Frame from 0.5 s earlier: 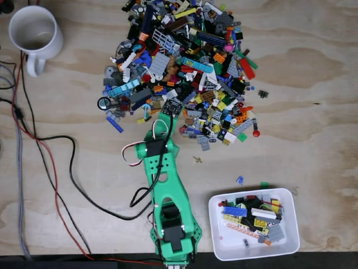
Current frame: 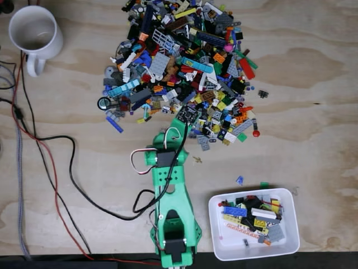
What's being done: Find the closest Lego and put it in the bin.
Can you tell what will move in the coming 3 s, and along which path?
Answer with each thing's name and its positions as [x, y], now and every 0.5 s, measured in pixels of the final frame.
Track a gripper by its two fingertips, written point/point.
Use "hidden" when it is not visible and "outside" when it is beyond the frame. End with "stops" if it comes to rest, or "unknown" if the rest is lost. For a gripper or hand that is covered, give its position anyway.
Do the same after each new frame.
gripper: [171, 150]/[163, 159] [165, 144]/[157, 151] [165, 138]/[159, 143] [165, 134]/[162, 137] [172, 136]/[170, 138] [222, 169]/[220, 170] [258, 212]/[247, 213]

